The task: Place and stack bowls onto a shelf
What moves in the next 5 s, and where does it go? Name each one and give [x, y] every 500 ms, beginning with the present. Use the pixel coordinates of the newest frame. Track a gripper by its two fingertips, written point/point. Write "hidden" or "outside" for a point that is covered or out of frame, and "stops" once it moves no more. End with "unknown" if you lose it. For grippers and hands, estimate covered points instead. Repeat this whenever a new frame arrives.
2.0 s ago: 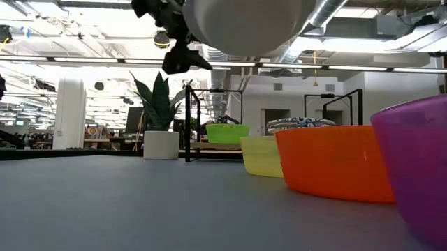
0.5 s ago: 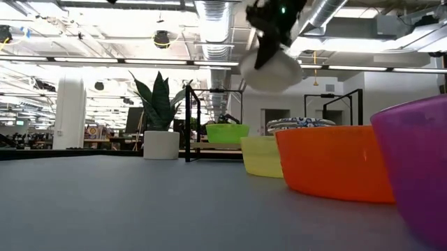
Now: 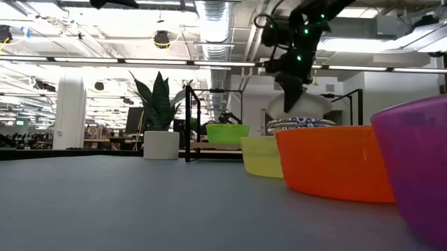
white bowl with blue patterned rim: [299, 107] [299, 108] [305, 113] [301, 127] stops
yellow plastic bowl: [278, 156] [278, 156] [278, 156] [278, 156] [278, 156] [278, 156] [278, 156] [278, 156] [278, 156] [279, 155] [278, 127]
orange plastic bowl: [345, 164] [345, 164] [345, 164] [345, 164] [345, 164] [345, 164] [345, 164] [345, 164] [345, 164] [345, 164] [381, 167]
robot's left gripper: [139, 6]/outside [140, 10]/outside [140, 11]/outside [139, 11]/outside [136, 15]/outside [137, 18]/[149, 3] [139, 22]/[152, 8] [139, 22]/[152, 7] [137, 25]/[150, 10] [135, 27]/[148, 13] [134, 28]/[147, 14]
robot's right gripper: [285, 110]/[285, 110] [286, 112]/[286, 112] [292, 116]/[293, 115] [289, 110]/[293, 110] [294, 91]/[298, 90] [297, 116]/[299, 113] [295, 91]/[298, 90] [305, 67]/[308, 74] [291, 121]/[295, 126] [299, 154]/[300, 155] [280, 130]/[280, 130]

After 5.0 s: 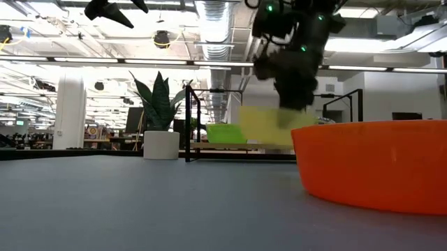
yellow plastic bowl: [278, 127] [231, 73] [225, 91] [229, 103] [229, 105] [227, 120] [226, 130] stops
robot's right gripper: [280, 130]/[280, 130] [237, 69]/[237, 69] [238, 94]/[238, 94] [240, 104]/[240, 105] [241, 105]/[241, 105] [240, 117]/[240, 117] [234, 115]/[238, 117] [246, 64]/[250, 71] [326, 37]/[327, 47] outside/[422, 44] outside

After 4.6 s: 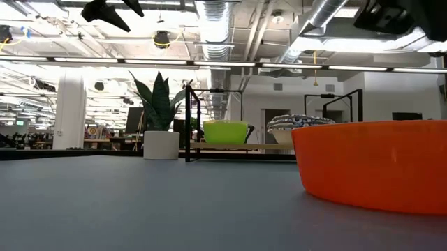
orange plastic bowl: [381, 167] [381, 167] [381, 167] [381, 167] [381, 167] [344, 158] [275, 153] hidden hidden hidden hidden
purple plastic bowl: hidden hidden hidden hidden [446, 139] [406, 168] [305, 161] [282, 159] [276, 159] stops
robot's left gripper: [131, 31]/[143, 17] [131, 31]/[143, 18] [127, 34]/[138, 22] [127, 34]/[138, 22] [127, 34]/[139, 22] [130, 39]/[142, 27] [136, 48]/[149, 38] [135, 46]/[147, 36] stops
robot's right gripper: outside/[435, 44] outside outside/[424, 113] outside/[415, 118] outside/[445, 194] [374, 182]/[373, 182] [275, 166]/[273, 166] [264, 161]/[261, 162] [248, 107]/[246, 111] [252, 114]/[250, 116] [256, 151]/[254, 150]

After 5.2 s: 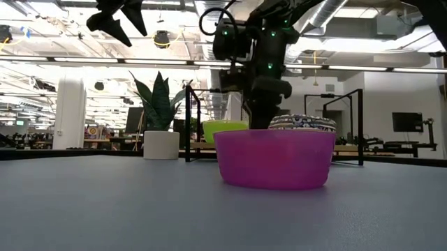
orange plastic bowl: hidden hidden [226, 102] [227, 111] [227, 117] [227, 118] [227, 124] [227, 127] stops
robot's right gripper: [255, 145]/[255, 145] [242, 91]/[242, 92] [237, 86]/[237, 86] [234, 107]/[234, 107] [230, 108]/[233, 109] [221, 88]/[225, 89] [220, 111]/[223, 111] [223, 93]/[226, 93] [259, 59]/[261, 64] [287, 73]/[289, 85] [279, 125]/[283, 136]

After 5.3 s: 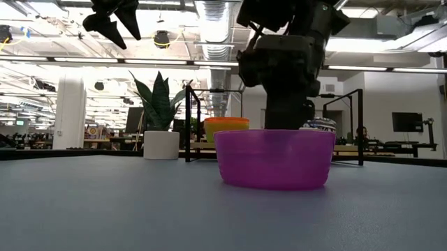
purple plastic bowl: [275, 159] [279, 155] [236, 105] [208, 52] [227, 86] [226, 114] [225, 122] stops
robot's left gripper: [127, 49]/[140, 40] [127, 49]/[140, 41] [127, 49]/[140, 40] [127, 49]/[139, 40] [125, 50]/[139, 41] [125, 50]/[139, 41] [125, 50]/[139, 40] [126, 49]/[141, 41] [153, 23]/[161, 8] outside [133, 40]/[128, 14]
robot's right gripper: [269, 139]/[275, 148] [279, 148]/[279, 149] [251, 115]/[251, 115] [223, 58]/[223, 58] [240, 84]/[240, 84] [238, 111]/[238, 111] [233, 99]/[240, 104] [253, 8]/[257, 15] outside outside outside/[366, 5]

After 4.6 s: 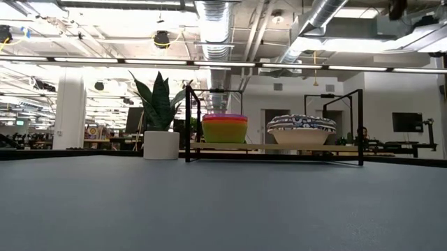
robot's left gripper: outside [133, 52]/[126, 25] [129, 89]/[125, 64] [128, 88]/[122, 62] [120, 111]/[117, 89] [76, 11]/outside [119, 72]/[102, 51] [121, 74]/[105, 55] stops
robot's right gripper: outside outside/[361, 13] [356, 29]/[348, 42] [346, 60]/[342, 69] [346, 70]/[342, 78] stops

